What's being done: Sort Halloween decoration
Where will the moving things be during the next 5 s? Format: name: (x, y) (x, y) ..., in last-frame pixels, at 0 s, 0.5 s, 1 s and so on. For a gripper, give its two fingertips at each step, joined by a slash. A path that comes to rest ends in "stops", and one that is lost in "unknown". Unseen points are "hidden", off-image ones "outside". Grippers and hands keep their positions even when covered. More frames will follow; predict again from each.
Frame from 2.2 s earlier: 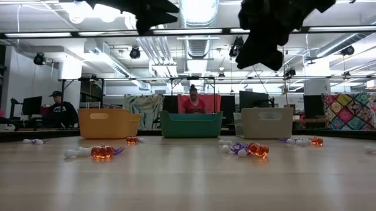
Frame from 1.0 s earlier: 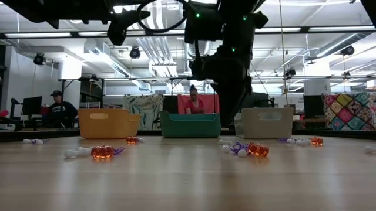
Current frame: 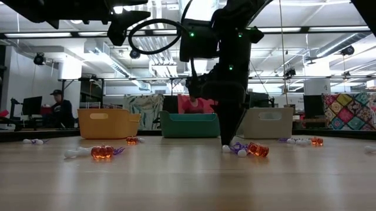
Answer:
white toy bone: (225, 142) (188, 108) (147, 67) (131, 63) (128, 89) (129, 104) hidden hidden hidden hidden hidden
robot's left gripper: (150, 13)/(148, 2) outside outside outside outside outside outside outside (142, 27)/(140, 15) (132, 55)/(131, 45) (72, 96)/(66, 86)
robot's right gripper: (228, 151)/(228, 150) (204, 116)/(204, 116) (138, 57)/(138, 57) (136, 62)/(136, 62) (129, 88)/(129, 88) (129, 103)/(129, 103) (122, 105)/(124, 106) (132, 95)/(135, 97) (191, 75)/(191, 78) (222, 80)/(221, 82) (237, 81)/(237, 83)

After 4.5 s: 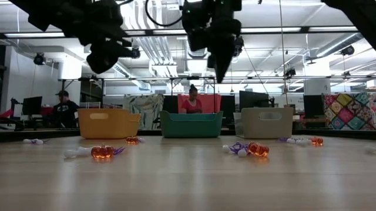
white toy bone: (38, 142) (38, 142) (38, 142) (38, 142) (38, 142) (39, 142) (46, 140) (58, 137) (99, 86) (123, 72) hidden
robot's left gripper: (132, 55)/(131, 45) (72, 96)/(66, 86) (25, 130)/(16, 127) (38, 140)/(31, 143) (38, 142)/(31, 145) (41, 145)/(36, 147) (46, 145)/(43, 147) (57, 138)/(57, 138) (99, 85)/(99, 85) (121, 71)/(121, 71) (112, 110)/(112, 110)
robot's right gripper: (222, 80)/(221, 82) (237, 81)/(237, 83) (235, 77)/(234, 79) (233, 76)/(233, 78) (233, 76)/(232, 78) (233, 77)/(232, 79) (234, 77)/(233, 79) (235, 77)/(234, 79) (237, 77)/(236, 79) (252, 79)/(251, 81) (258, 73)/(256, 76)

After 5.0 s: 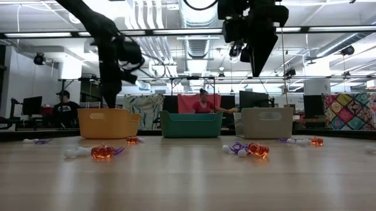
robot's left gripper: (112, 110)/(112, 110) (124, 115)/(124, 115) (118, 113)/(118, 114) (135, 88)/(137, 88) (154, 51)/(154, 48) (155, 51)/(155, 48) (156, 50)/(156, 47) (162, 57)/(162, 54) (165, 55)/(165, 52) stops
robot's right gripper: (258, 73)/(256, 76) (258, 70)/(257, 72) (258, 68)/(257, 71) (264, 75)/(263, 77) (267, 90)/(268, 91) (277, 103)/(279, 103) (299, 129)/(300, 127) (279, 126)/(280, 125) (286, 135)/(288, 134) (279, 135)/(283, 134) (277, 137)/(280, 136)

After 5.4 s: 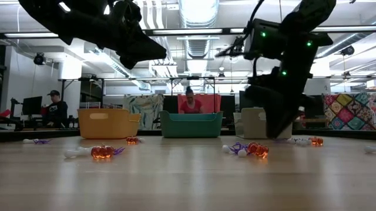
purple toy spider: (280, 140) (280, 140) (280, 140) (279, 140) (276, 140) (272, 140) (270, 140) (248, 141) (237, 141) stops
robot's left gripper: (165, 55)/(165, 52) (165, 55)/(165, 52) (167, 51)/(167, 48) (167, 51)/(167, 48) (167, 51)/(167, 48) (167, 51)/(167, 48) (167, 51)/(167, 48) (167, 49)/(167, 45) (182, 67)/(182, 65) (216, 107)/(218, 107) (228, 125)/(231, 125)
robot's right gripper: (270, 137)/(273, 137) (264, 124)/(267, 124) (273, 134)/(281, 133) (271, 149)/(280, 147) (269, 146)/(271, 146) (241, 119)/(242, 119) (277, 124)/(278, 124) (259, 141)/(260, 141) (241, 127)/(241, 127) (262, 136)/(262, 136) (254, 135)/(255, 135)

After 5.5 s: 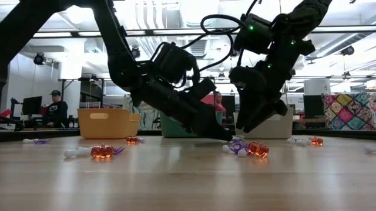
robot's left gripper: (228, 136)/(230, 137) (233, 132)/(234, 132) (229, 132)/(231, 135) (228, 135)/(230, 139) (228, 136)/(229, 138) (231, 134)/(232, 136) (231, 131)/(232, 133) (230, 130)/(231, 134) (230, 132)/(231, 135) (232, 146)/(234, 149) (232, 148)/(232, 148)
robot's right gripper: (239, 129)/(245, 132) (244, 135)/(247, 137) (251, 141)/(252, 141) (243, 138)/(244, 138) (244, 139)/(246, 139) (253, 143)/(255, 143) (250, 142)/(252, 141) (247, 140)/(249, 140) stops

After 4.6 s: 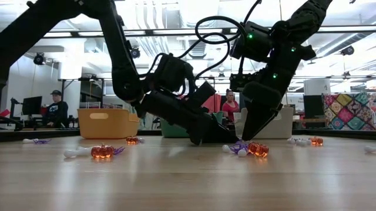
purple toy spider: (240, 142) (240, 142) (236, 141) (231, 141) (227, 140) (228, 140) (227, 141) (228, 141) (229, 141) (226, 141) (223, 139)
robot's left gripper: (231, 146)/(233, 149) (233, 147)/(233, 148) (230, 129)/(230, 129) (213, 94)/(213, 94) (215, 106)/(215, 106) (229, 137)/(229, 137) (227, 130)/(227, 130) (220, 139)/(220, 139) (219, 143)/(219, 143) (219, 143)/(219, 143) (221, 118)/(221, 118)
robot's right gripper: (245, 140)/(248, 140) (246, 140)/(248, 140) (244, 116)/(246, 118) (242, 89)/(244, 94) (236, 112)/(239, 115) (239, 133)/(247, 138) (236, 132)/(244, 136) (235, 130)/(244, 134) (233, 139)/(238, 142) (231, 156)/(230, 154) (232, 161)/(232, 160)

